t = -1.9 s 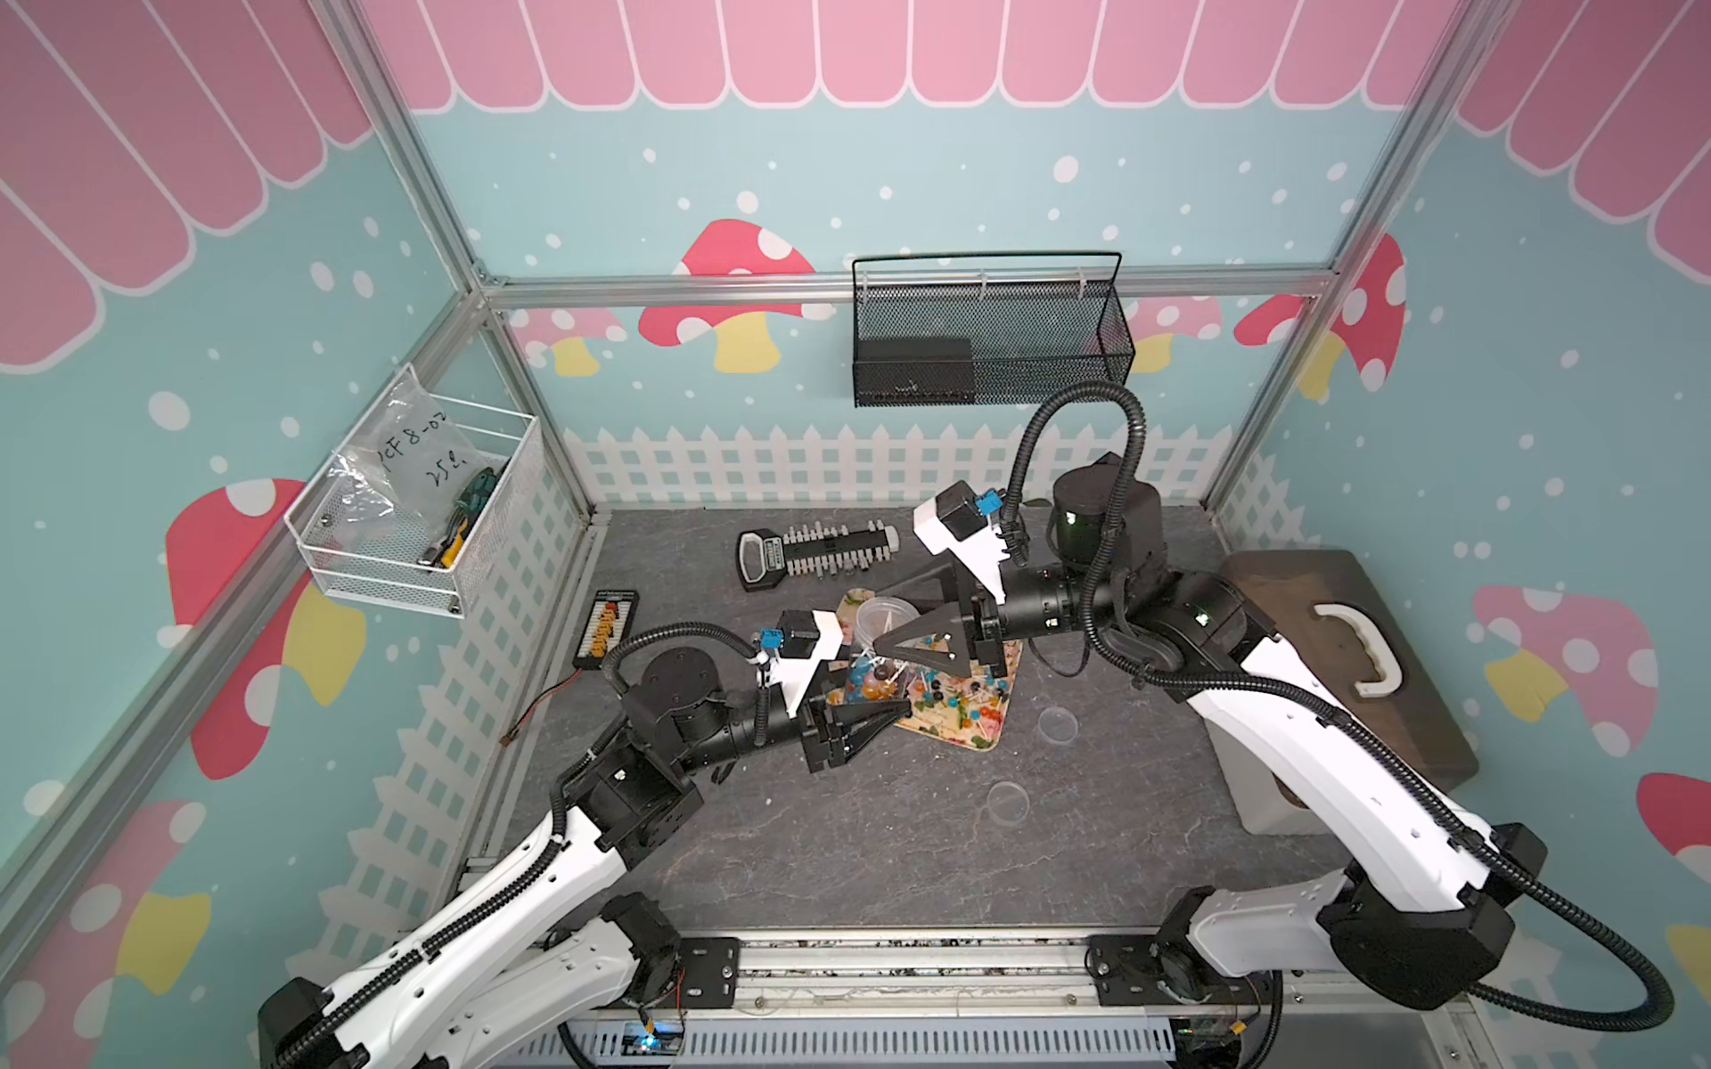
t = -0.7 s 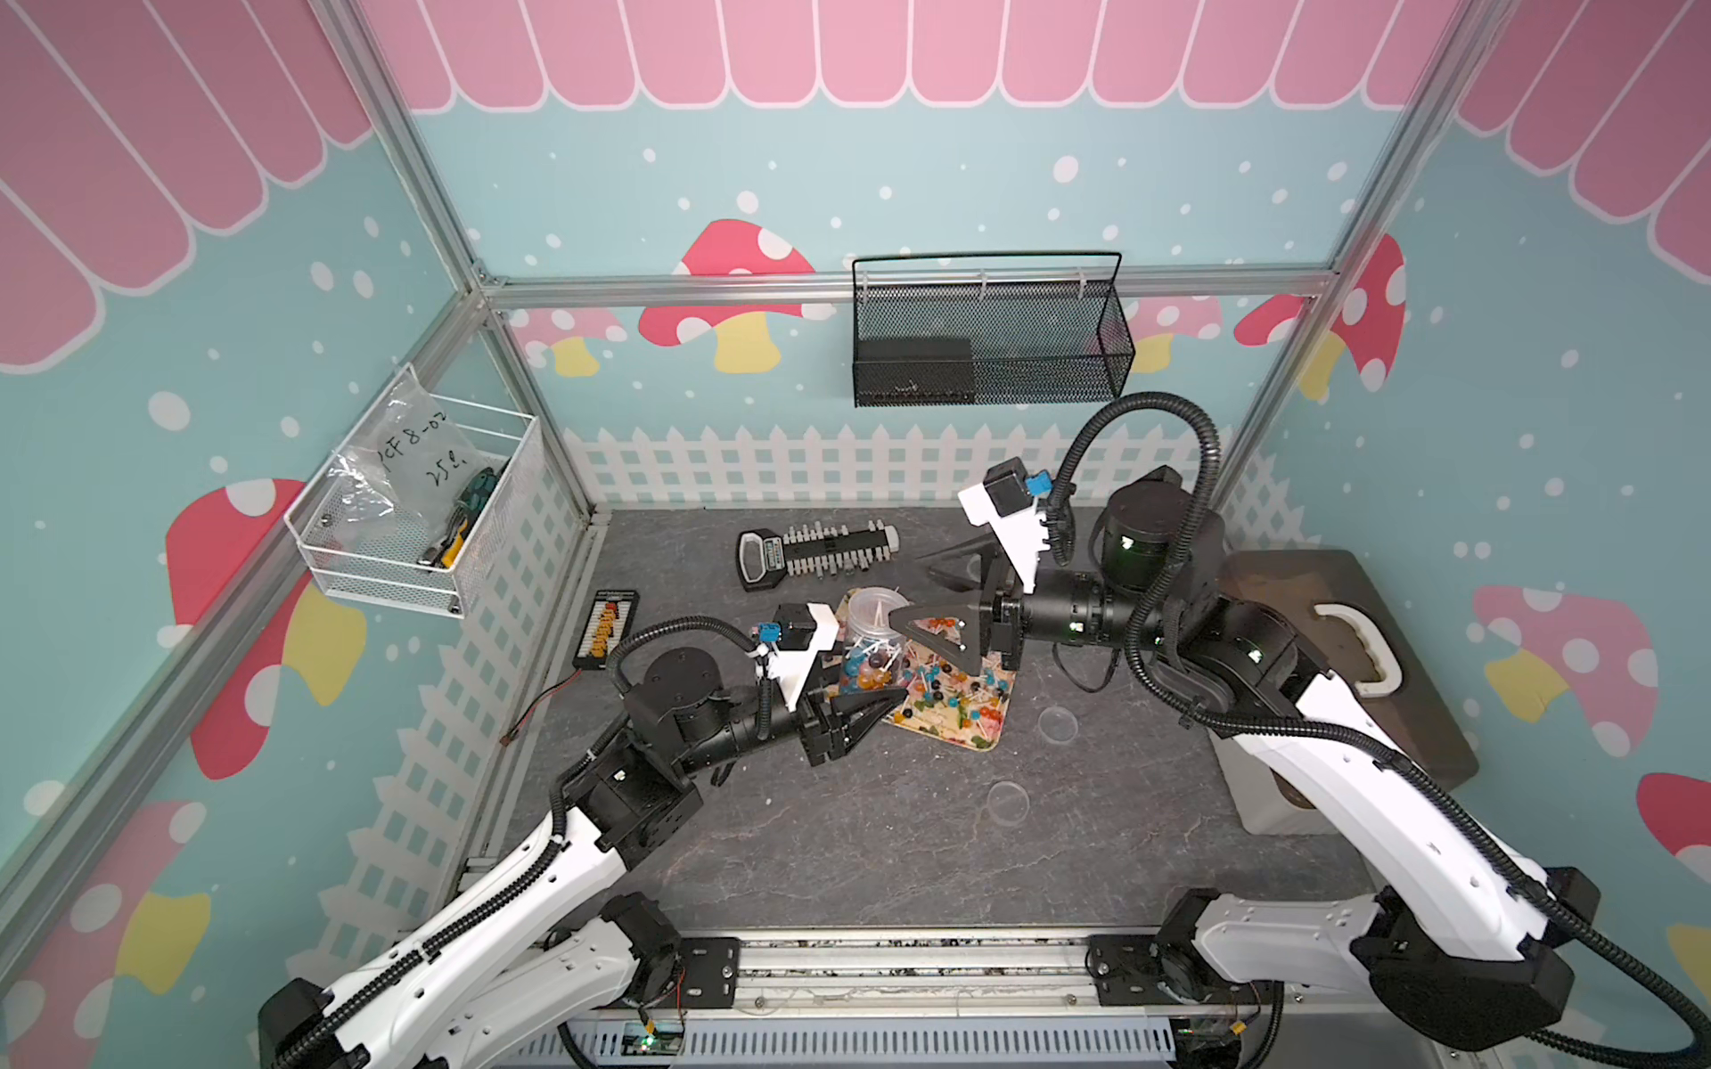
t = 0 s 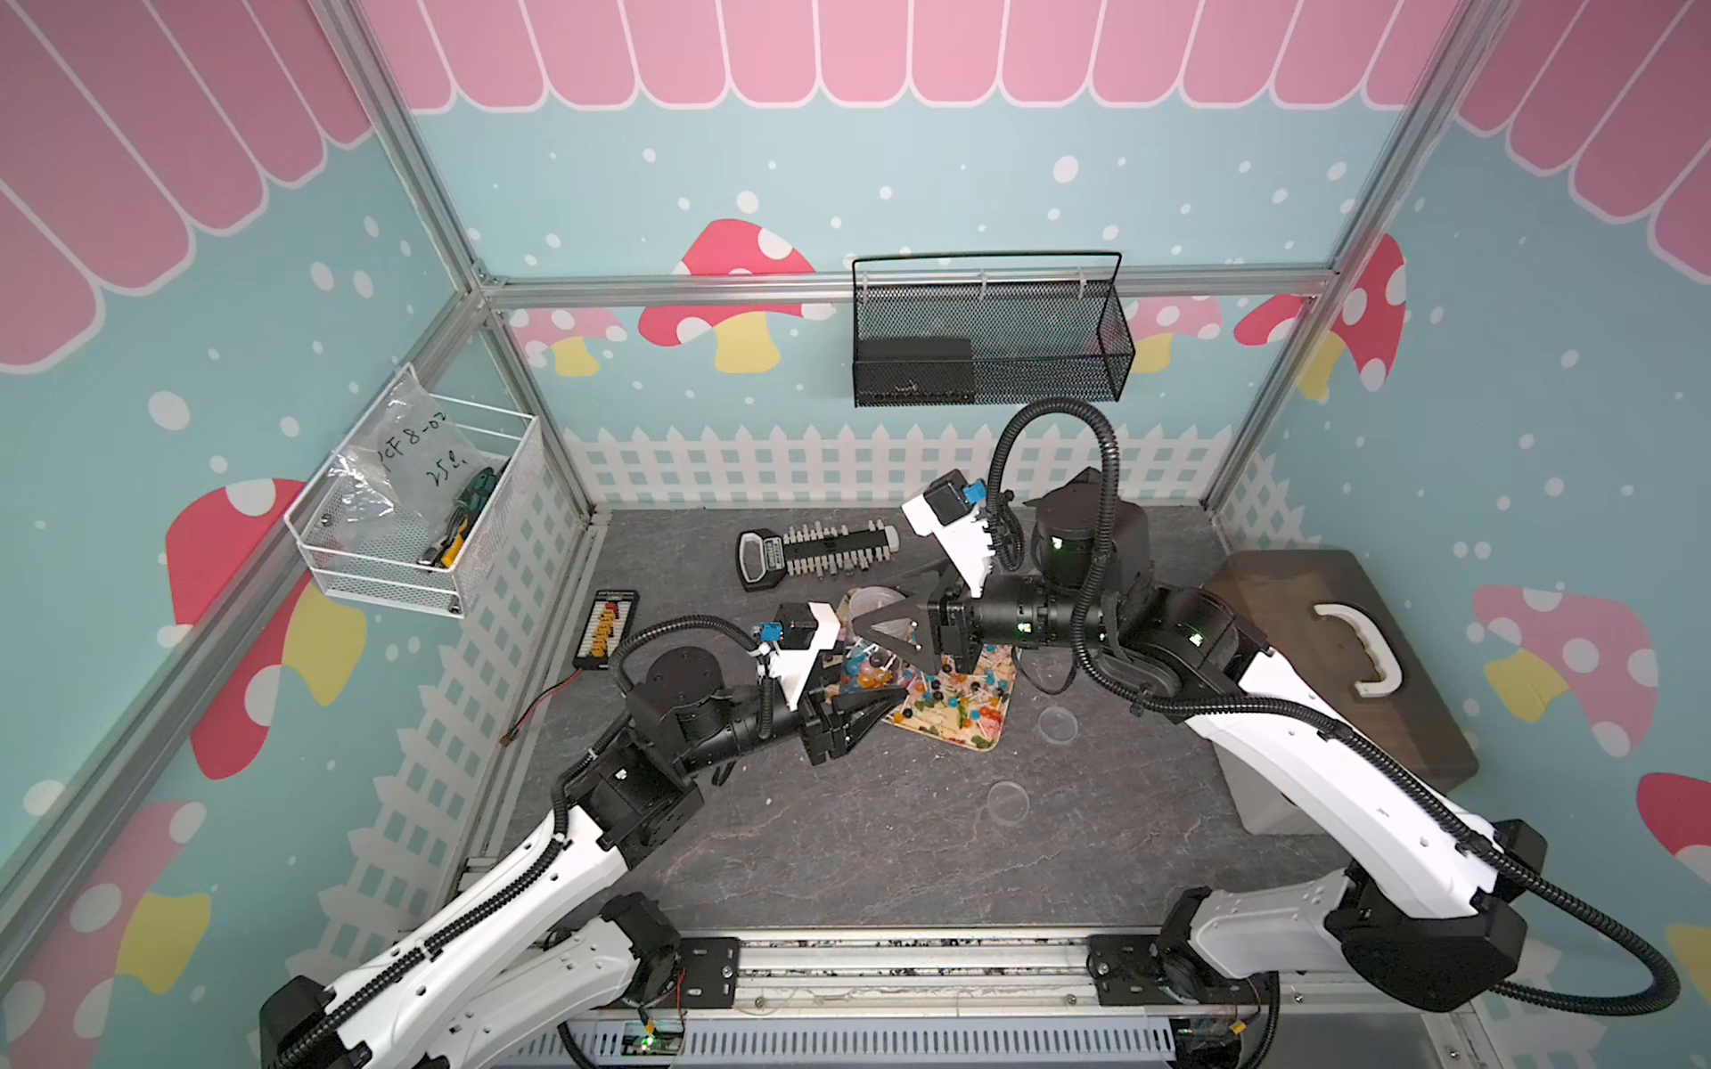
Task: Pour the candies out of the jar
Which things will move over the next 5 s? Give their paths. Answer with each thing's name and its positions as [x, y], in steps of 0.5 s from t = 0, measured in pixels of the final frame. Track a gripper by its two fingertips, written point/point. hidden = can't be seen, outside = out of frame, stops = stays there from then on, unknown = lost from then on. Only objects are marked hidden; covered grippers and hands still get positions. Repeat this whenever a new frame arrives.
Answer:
clear round jar lid: [872, 612] [872, 612] [891, 619] [906, 625] [902, 619] [901, 617] [901, 617] [903, 619] [910, 626] [902, 621] [892, 615]
robot's right gripper: [856, 624]/[879, 591] [856, 623]/[873, 596] [884, 653]/[880, 611] [901, 653]/[894, 610] [919, 666]/[916, 591] [897, 618]/[919, 580] [879, 625]/[906, 592] [883, 628]/[895, 599] [897, 654]/[892, 611] [913, 662]/[909, 589] [907, 609]/[931, 574]

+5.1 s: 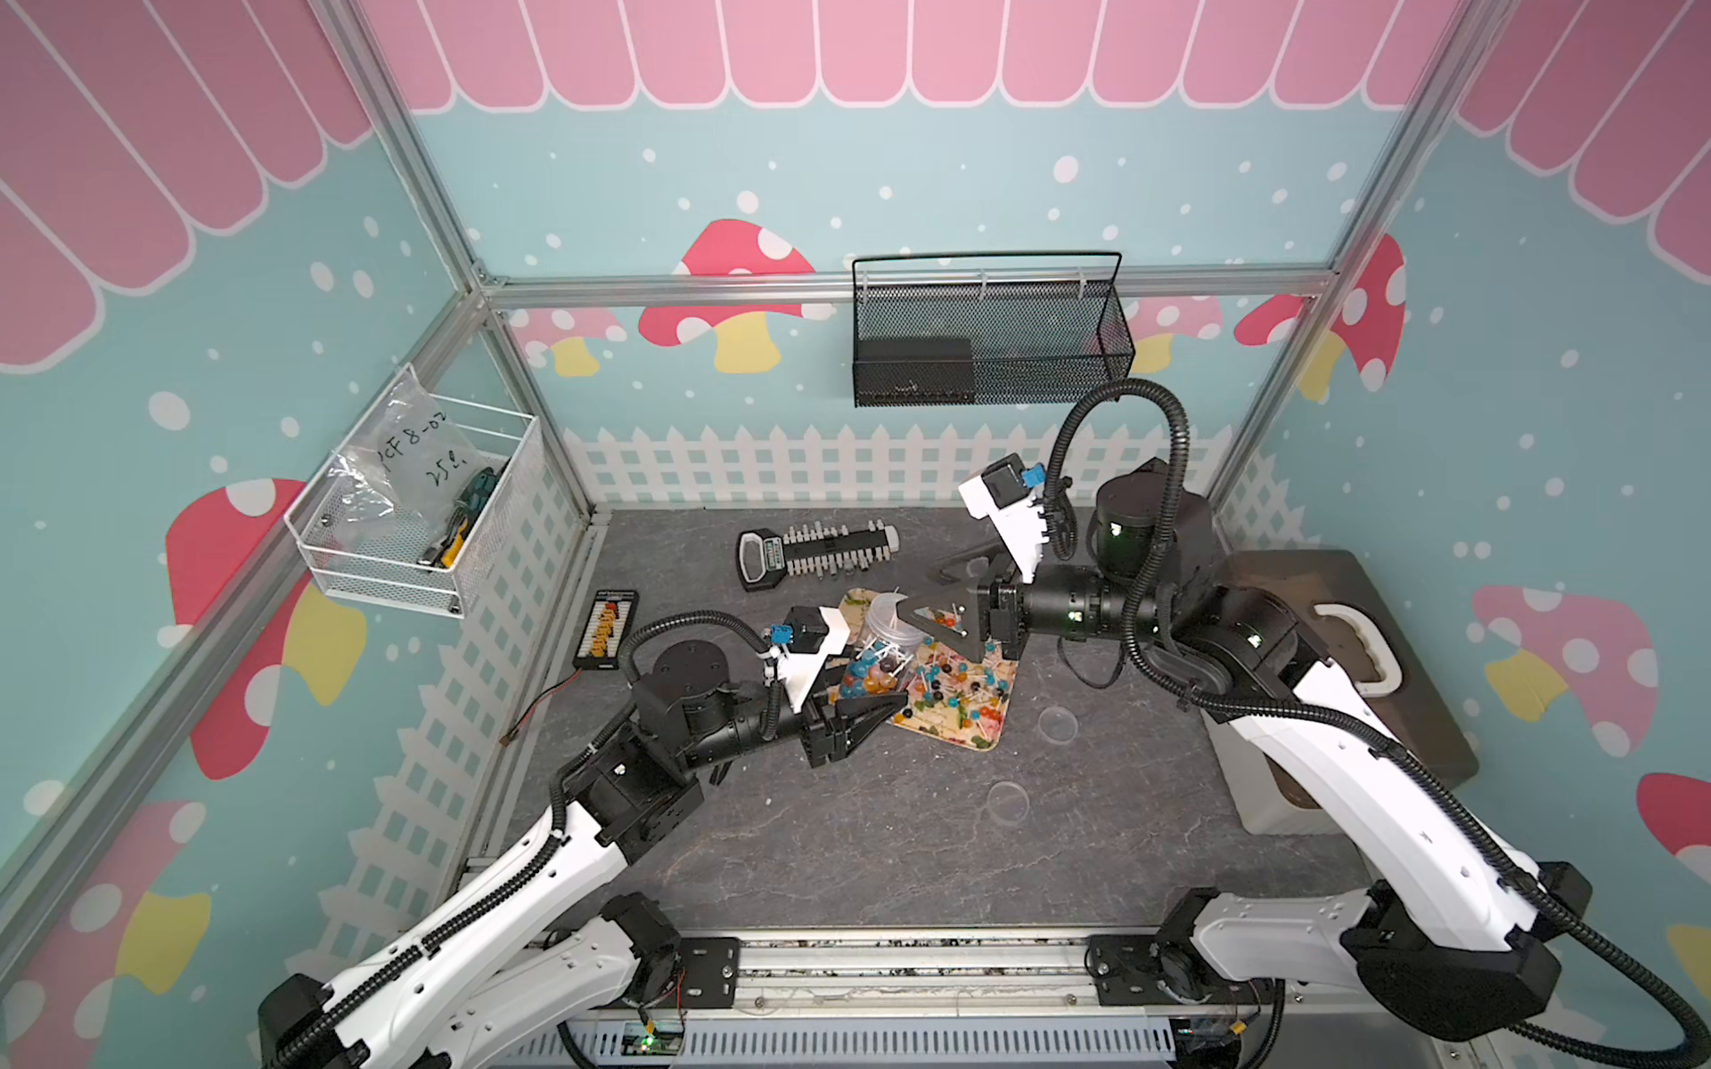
robot's right gripper: [900, 608]/[926, 576] [875, 629]/[903, 600] [873, 623]/[892, 602] [873, 645]/[879, 608] [893, 662]/[887, 618] [904, 642]/[916, 581] [881, 631]/[915, 591] [867, 637]/[898, 603] [871, 637]/[890, 606] [906, 660]/[902, 617] [916, 681]/[909, 604]

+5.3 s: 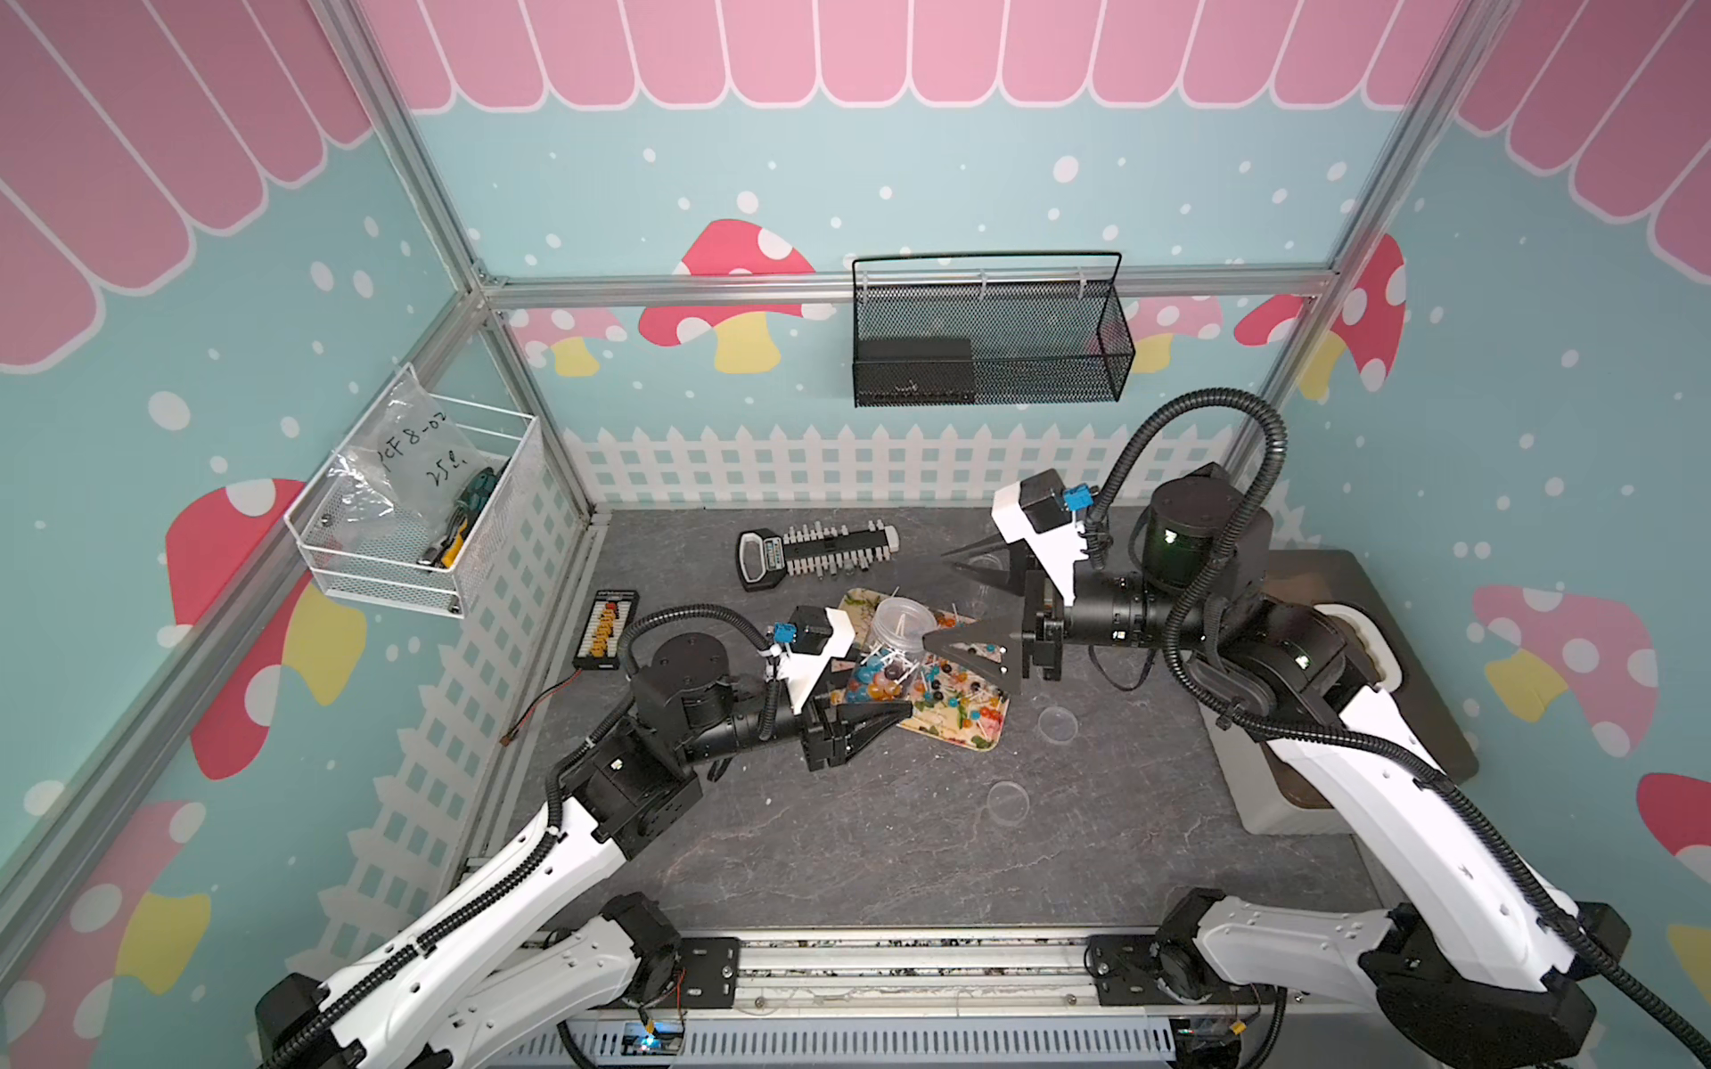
robot's right gripper: [926, 639]/[941, 569] [896, 626]/[923, 588] [880, 628]/[899, 601] [887, 637]/[897, 606] [905, 665]/[900, 617] [931, 654]/[937, 576] [895, 627]/[921, 591] [876, 632]/[893, 608] [881, 653]/[884, 613] [891, 673]/[885, 623] [892, 674]/[885, 616]

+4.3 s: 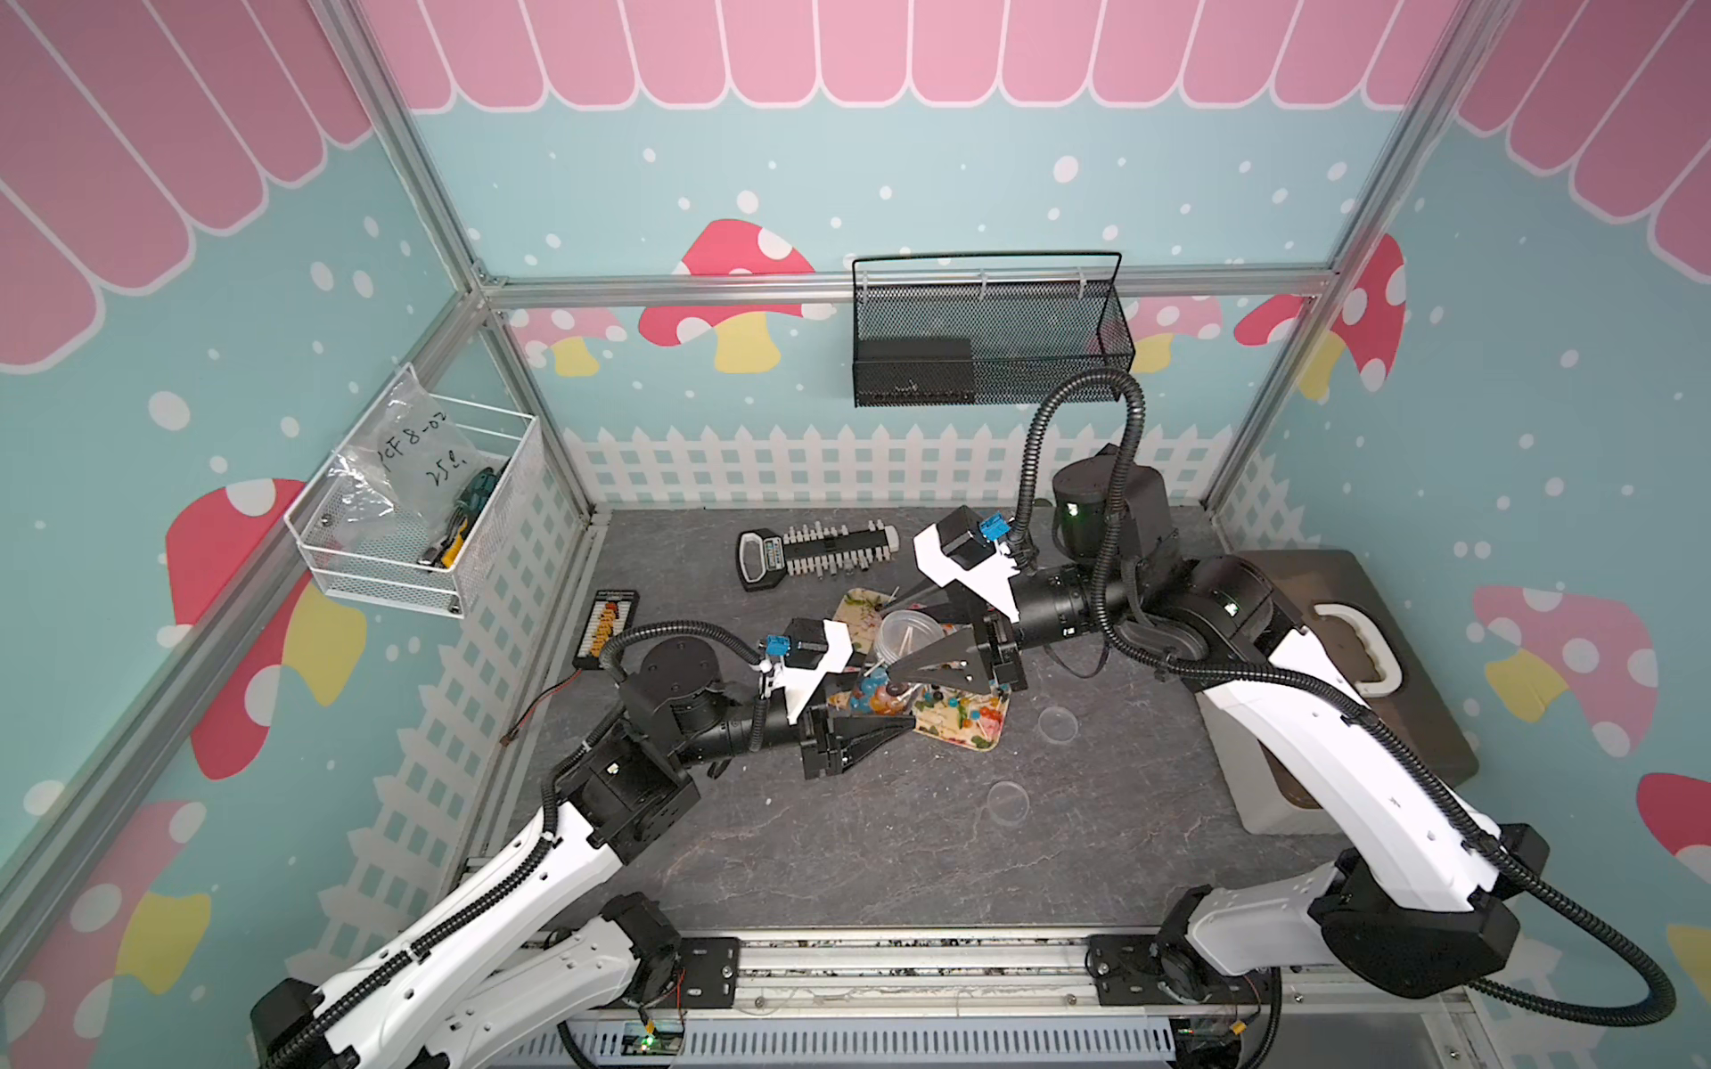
clear plastic candy jar: [890, 676] [889, 675] [888, 674] [884, 668] [879, 666] [878, 669] [877, 671] [879, 671] [865, 669] stops
clear round jar lid: [909, 636] [908, 635] [907, 634] [901, 628] [898, 626] [894, 629] [893, 629] [912, 598] [951, 633] [960, 725] [945, 784]
robot's left gripper: [898, 668]/[912, 719] [898, 673]/[912, 724] [895, 674]/[910, 722] [889, 671]/[907, 716] [884, 671]/[904, 715] [881, 671]/[901, 716] [879, 672]/[900, 716] [882, 673]/[901, 718] [871, 672]/[891, 719] stops
robot's right gripper: [891, 671]/[885, 624] [892, 674]/[885, 618] [893, 678]/[885, 605] [899, 619]/[923, 558] [881, 635]/[919, 587] [862, 647]/[901, 601] [865, 641]/[890, 611] [884, 616]/[900, 576] [924, 639]/[944, 595] [934, 743]/[956, 709] [922, 793]/[946, 766]

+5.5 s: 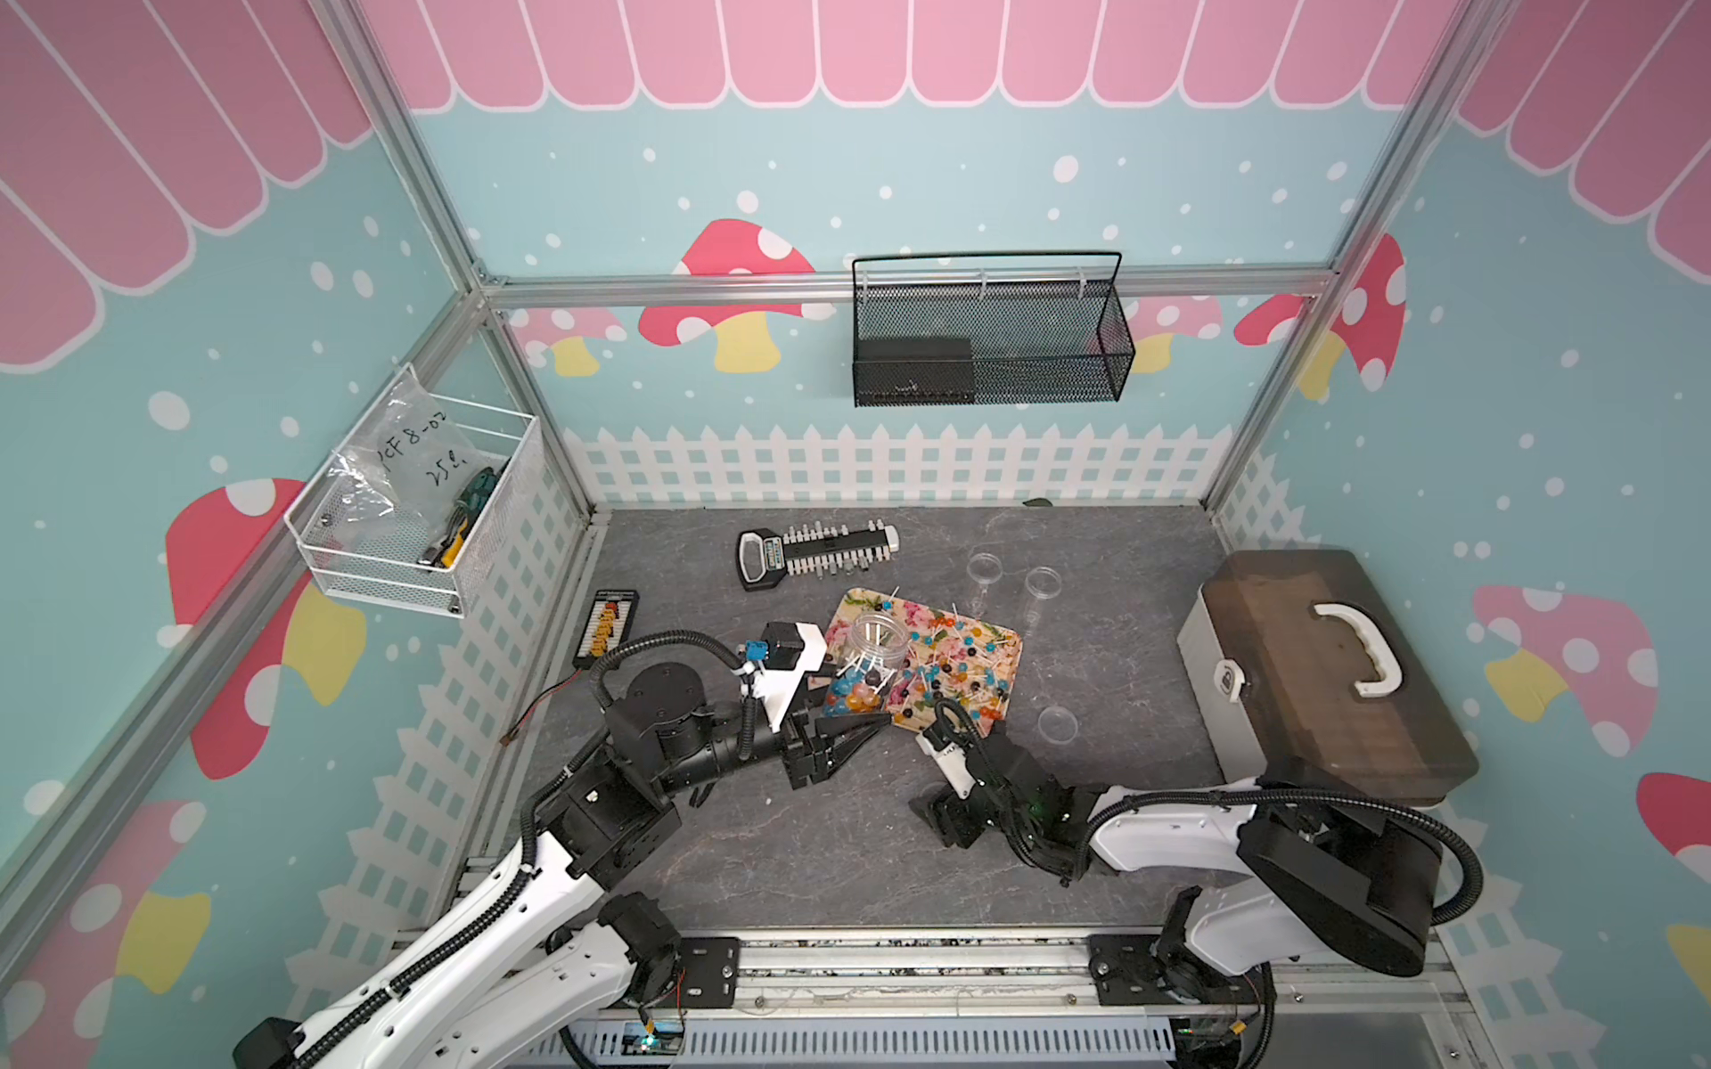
robot's left gripper: [867, 675]/[889, 717] [876, 676]/[899, 713] [879, 675]/[903, 705] [859, 690]/[887, 703] [847, 690]/[879, 697] [821, 680]/[854, 692] [808, 665]/[837, 686] [802, 654]/[824, 683] [809, 644]/[823, 677] [804, 632]/[812, 667] [808, 635]/[806, 671]
robot's right gripper: [911, 805]/[943, 775] [940, 749]/[984, 722] [971, 746]/[1019, 729] [974, 744]/[1021, 728] [979, 746]/[1025, 728] [988, 753]/[1033, 734] [1001, 758]/[1047, 741] [999, 772]/[1046, 753] stops

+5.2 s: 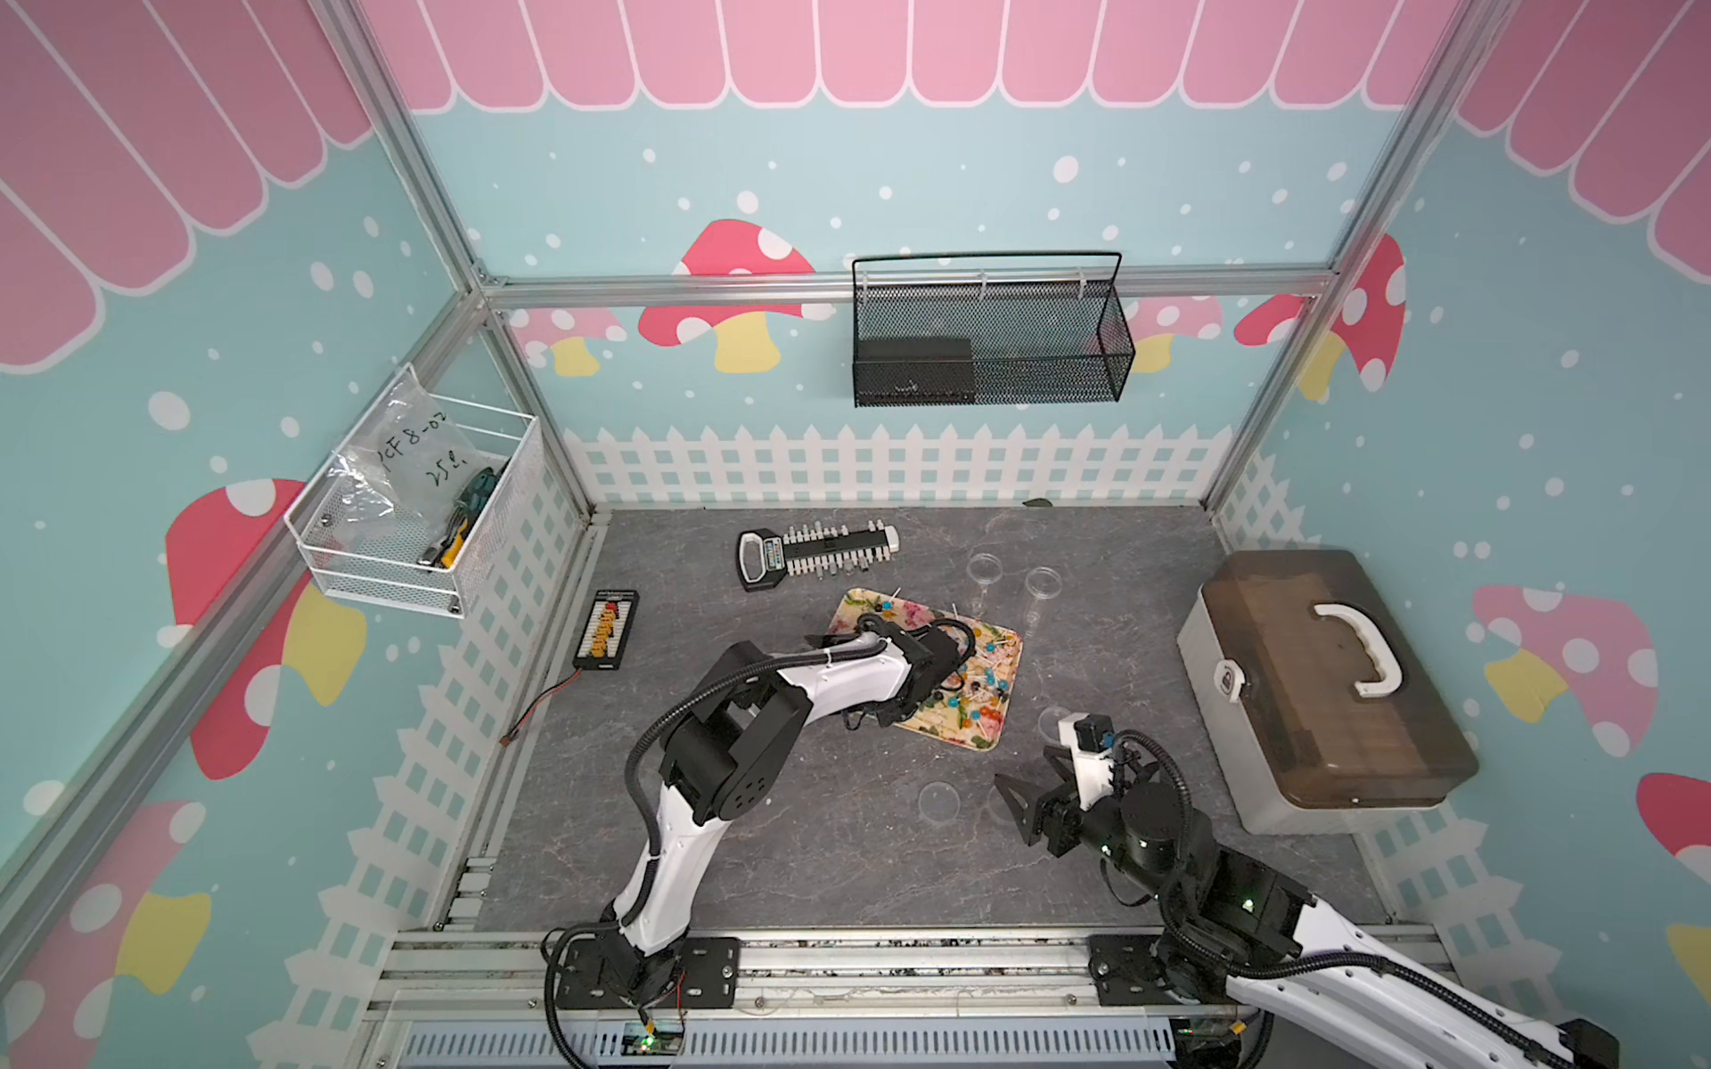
robot's left gripper: [810, 639]/[805, 675] [816, 632]/[809, 667] [808, 638]/[798, 673] [824, 634]/[809, 666] [843, 616]/[827, 645] [840, 633]/[821, 663] [840, 640]/[820, 669] [830, 624]/[813, 658] [822, 651]/[806, 686] [829, 638]/[814, 671] [820, 616]/[806, 650]

